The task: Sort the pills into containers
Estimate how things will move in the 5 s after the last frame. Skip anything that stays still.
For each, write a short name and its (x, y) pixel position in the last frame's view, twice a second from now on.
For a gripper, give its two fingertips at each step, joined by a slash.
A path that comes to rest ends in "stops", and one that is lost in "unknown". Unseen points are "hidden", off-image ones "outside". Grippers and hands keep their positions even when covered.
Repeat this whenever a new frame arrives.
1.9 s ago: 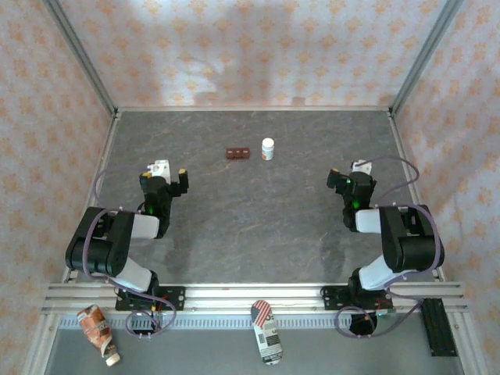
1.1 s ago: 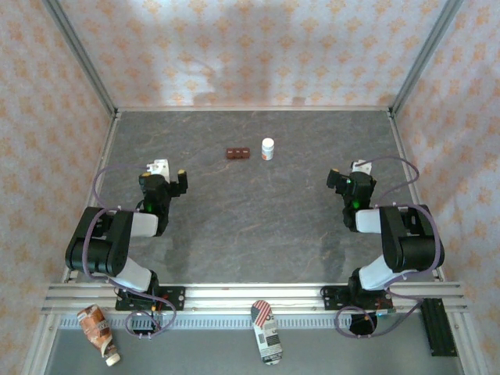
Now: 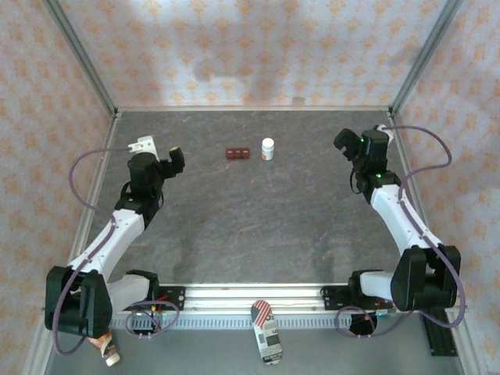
dark red pill organizer: (237, 153) (237, 153) (237, 153) (237, 154) (238, 157) (240, 163) (241, 167) (244, 168) (248, 171) (250, 176) (251, 179)
robot's left gripper: (145, 156)/(174, 150) (190, 139)/(216, 134) (238, 142)/(261, 139) (245, 137)/(267, 129) (245, 138)/(265, 128) (239, 147)/(258, 137) (240, 154)/(259, 143) (248, 151)/(265, 142) (248, 154)/(262, 145) (252, 162)/(264, 153) (240, 166)/(255, 161)
robot's right gripper: (345, 135)/(367, 152) (313, 149)/(335, 161) (308, 159)/(330, 170) (308, 167)/(330, 177) (309, 167)/(331, 178) (309, 166)/(332, 177) (308, 166)/(330, 177) (308, 167)/(330, 178) (308, 169)/(330, 180) (306, 171)/(328, 182) (273, 188)/(296, 193)

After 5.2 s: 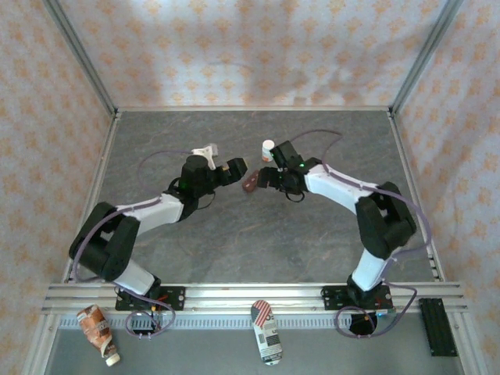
dark red pill organizer: (252, 180) (248, 182) hidden hidden (238, 172) (238, 172) (239, 175) (240, 183) (241, 190) stops
robot's left gripper: (226, 169)/(245, 162) (189, 169)/(211, 160) (186, 170)/(209, 160) (184, 168)/(207, 158) (175, 165)/(198, 154) (175, 167)/(197, 155) stops
robot's right gripper: (263, 182)/(286, 186) (238, 185)/(260, 187) (226, 179)/(248, 181) (213, 168)/(235, 168) (224, 151)/(245, 151) (221, 160)/(241, 159) (223, 168)/(242, 166) (222, 184)/(241, 181) (228, 191)/(249, 188) (227, 188)/(244, 183) (232, 193)/(247, 188)

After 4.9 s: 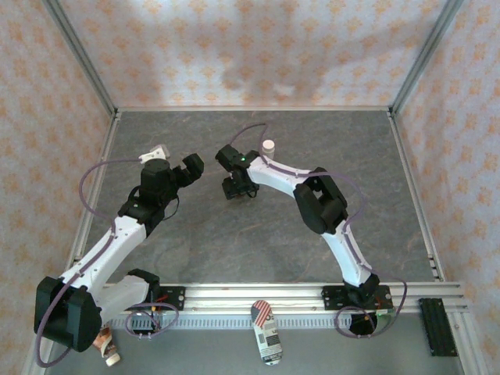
dark red pill organizer: (240, 190) hidden hidden hidden hidden (252, 172) (250, 170) (250, 170) (250, 170) (251, 175) (250, 176)
robot's left gripper: (174, 170)/(196, 158) (174, 172)/(196, 160) (174, 172)/(196, 160) (174, 173)/(195, 160) (186, 174)/(205, 161) (216, 165)/(225, 149) (234, 169)/(241, 153) (238, 169)/(244, 153) (240, 170)/(246, 154) (241, 164)/(247, 148) (235, 168)/(243, 152)
robot's right gripper: (232, 194)/(247, 189) (232, 192)/(245, 188) (232, 194)/(244, 189) (235, 193)/(243, 190) (242, 187)/(250, 183) (250, 187)/(258, 184) (248, 185)/(256, 183) (248, 185)/(256, 183) (248, 185)/(256, 183) (248, 190)/(256, 188) (249, 189)/(257, 188)

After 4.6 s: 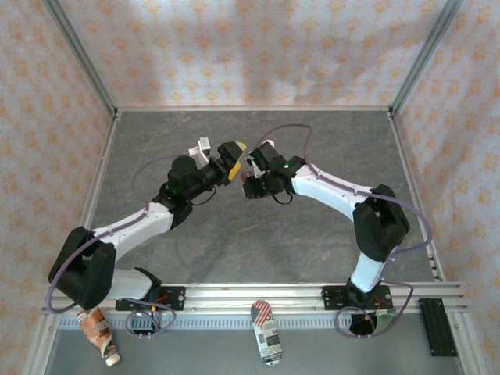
robot's left gripper: (239, 162)/(245, 147) (235, 170)/(244, 154) (237, 170)/(245, 153) (238, 168)/(244, 151) (239, 169)/(246, 152) (234, 173)/(243, 157) (236, 175)/(244, 158) (237, 175)/(246, 158) (239, 172)/(245, 155) (239, 172)/(246, 155) (243, 160)/(248, 144)

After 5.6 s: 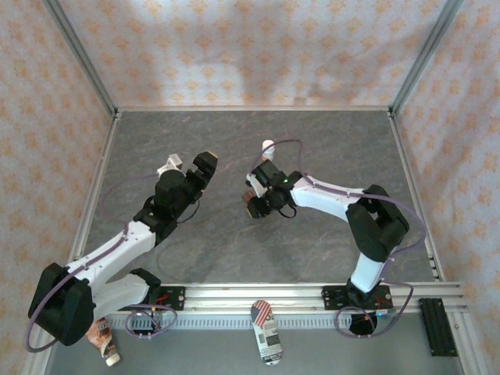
dark red pill organizer: (252, 197) (252, 207) (254, 209) (257, 209) (259, 208) stops
robot's left gripper: (205, 175)/(214, 156) (204, 180)/(215, 161) (204, 181)/(216, 163) (204, 183)/(217, 165) (201, 176)/(222, 164) (216, 193)/(240, 202) (230, 206)/(250, 221) (233, 207)/(252, 223) (236, 204)/(256, 220) (232, 191)/(253, 205) (230, 188)/(251, 201)
robot's right gripper: (253, 212)/(260, 208) (252, 223)/(263, 215) (259, 223)/(274, 213) (269, 216)/(284, 207) (278, 203)/(295, 199) (271, 203)/(289, 204) (269, 202)/(286, 204) stops

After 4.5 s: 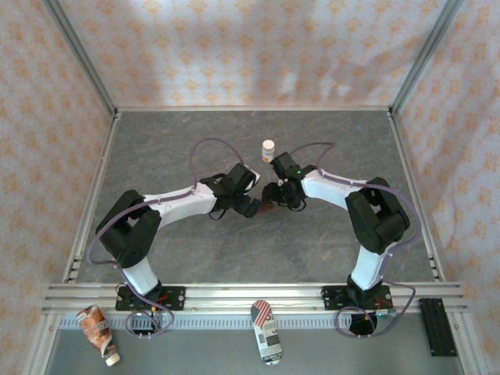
robot's left gripper: (232, 191)/(253, 205) (230, 188)/(251, 201) (227, 185)/(249, 197) (228, 186)/(250, 196) (229, 178)/(253, 188) (231, 171)/(257, 176) (218, 177)/(245, 179) (207, 186)/(234, 184) (220, 195)/(243, 191) (232, 197)/(253, 191) (233, 196)/(253, 191)

